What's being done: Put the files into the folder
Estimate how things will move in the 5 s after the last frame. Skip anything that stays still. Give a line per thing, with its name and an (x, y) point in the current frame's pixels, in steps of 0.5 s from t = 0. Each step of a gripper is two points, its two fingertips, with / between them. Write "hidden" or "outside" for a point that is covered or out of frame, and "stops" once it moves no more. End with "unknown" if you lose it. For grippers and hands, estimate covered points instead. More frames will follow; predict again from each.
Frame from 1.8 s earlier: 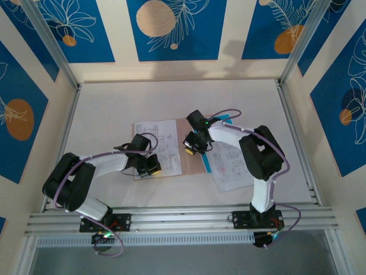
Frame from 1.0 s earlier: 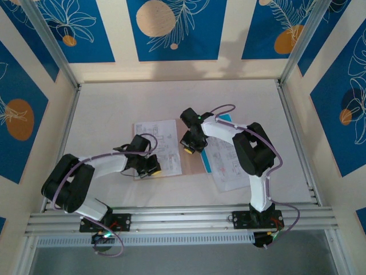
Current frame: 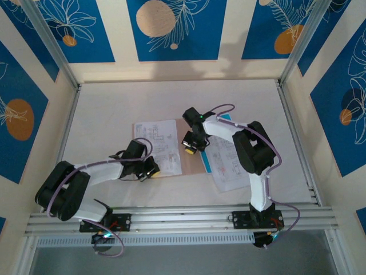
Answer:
robot's left gripper: (159, 172)/(159, 172) (158, 172)/(158, 172) (158, 172)/(158, 172) (158, 172)/(158, 172) (158, 172)/(158, 172) (158, 172)/(158, 172) (157, 172)/(157, 172) (153, 172)/(153, 172) (184, 163)/(185, 163) (203, 166)/(203, 166) (199, 169)/(199, 169)
robot's right gripper: (190, 151)/(191, 152) (191, 151)/(191, 152) (191, 146)/(191, 146) (188, 139)/(197, 143) (179, 140)/(189, 148) (175, 125)/(183, 133) (176, 117)/(184, 124) (204, 127)/(211, 134) (219, 158)/(223, 164) (219, 157)/(222, 162) (216, 153)/(220, 158)

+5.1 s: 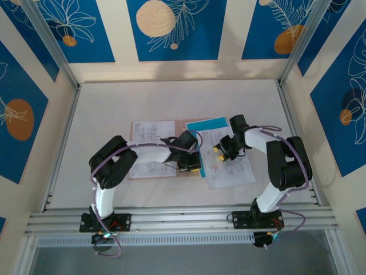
white printed sheet with red marks: (224, 156) (217, 147) (213, 147) stops
robot's left gripper: (199, 169)/(199, 169) (197, 169)/(197, 169) (189, 168)/(193, 167) (191, 171)/(197, 168) (188, 173)/(195, 170) (192, 172)/(195, 170) (192, 171)/(197, 169) (193, 170)/(197, 168) stops
robot's right gripper: (216, 151)/(219, 156) (209, 141)/(213, 146) (205, 142)/(209, 147) (204, 142)/(208, 147) (204, 143)/(208, 148) (202, 144)/(206, 149) (205, 142)/(209, 147) (203, 139)/(206, 144) (204, 140)/(208, 145) (203, 140)/(207, 145) (200, 121)/(209, 130)

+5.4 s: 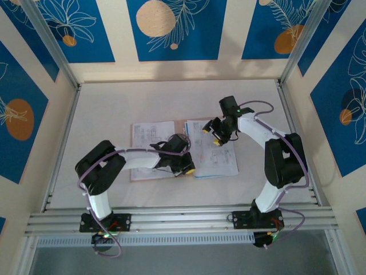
robot's right gripper: (205, 132)/(214, 141) (206, 144)/(213, 151) (206, 147)/(213, 153) (204, 148)/(211, 154) (204, 147)/(212, 153) (202, 137)/(210, 143) (199, 138)/(206, 144) (197, 139)/(205, 145) (197, 138)/(205, 144) (201, 125)/(210, 132) (206, 132)/(214, 139)

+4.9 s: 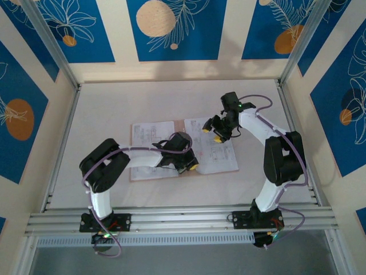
tan folder with metal clip: (182, 148) (182, 148) (182, 148) (182, 148) (182, 148) (183, 148) (183, 148) (184, 148) (186, 148) (190, 146) (194, 144)
white printed sheet with red marks: (210, 145) (210, 145) (209, 146) (209, 146) (209, 146) (210, 145) (211, 146) (211, 146) (212, 145) (214, 138) (216, 130)
white printed sheet: (154, 150) (154, 150) (153, 150) (153, 150) (153, 150) (154, 150) (155, 150) (155, 149) (158, 150) (167, 152) (175, 155)
robot's left gripper: (197, 165)/(197, 165) (194, 167)/(197, 164) (190, 167)/(197, 161) (172, 165)/(174, 163) (158, 167)/(158, 166) (159, 168)/(159, 168) (159, 168)/(159, 168) (160, 168)/(160, 168) (160, 168)/(160, 167) (167, 168)/(167, 168) (192, 170)/(192, 170)
robot's right gripper: (205, 131)/(214, 138) (206, 132)/(215, 139) (206, 132)/(215, 139) (195, 129)/(197, 131) (189, 128)/(190, 128) (185, 125)/(186, 125) (183, 127)/(184, 127) (183, 128)/(184, 129) (187, 138)/(187, 139) (202, 136)/(206, 140) (211, 133)/(215, 141)

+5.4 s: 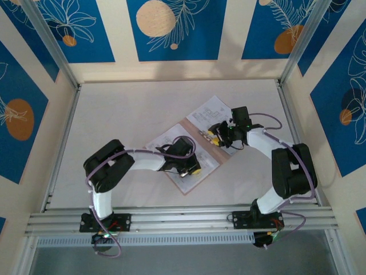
robot's right gripper: (209, 132)/(213, 139) (207, 131)/(209, 135) (207, 132)/(208, 135) (207, 133)/(208, 134) (209, 135)/(209, 135) (212, 140)/(212, 140) (212, 142)/(212, 142) (211, 142)/(212, 143) stops

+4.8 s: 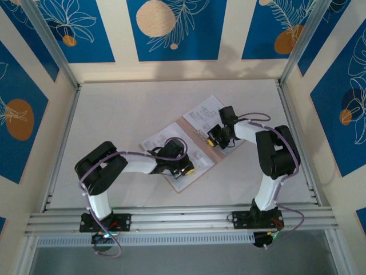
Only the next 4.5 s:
tan folder with metal clip: (193, 142) (192, 142) (191, 143) (188, 145) (183, 148) (180, 149) stops
white printed sheet with red marks: (214, 124) (213, 124) (212, 126) (212, 131) (210, 143) (208, 147) stops
white printed sheet: (177, 156) (177, 157) (175, 158) (168, 156) (156, 151) (151, 151) stops
robot's left gripper: (193, 170)/(193, 170) (193, 170)/(193, 170) (192, 171)/(192, 171) (180, 173)/(181, 173) (160, 170)/(160, 170) (153, 170)/(156, 169) (137, 162)/(145, 157) (123, 163)/(133, 157) (125, 162)/(135, 157) (128, 161)/(137, 157)
robot's right gripper: (210, 142)/(210, 142) (209, 141)/(209, 142) (205, 135)/(208, 138) (206, 146)/(209, 149) (202, 154)/(205, 157) (188, 162)/(190, 163) (183, 167)/(184, 168) stops

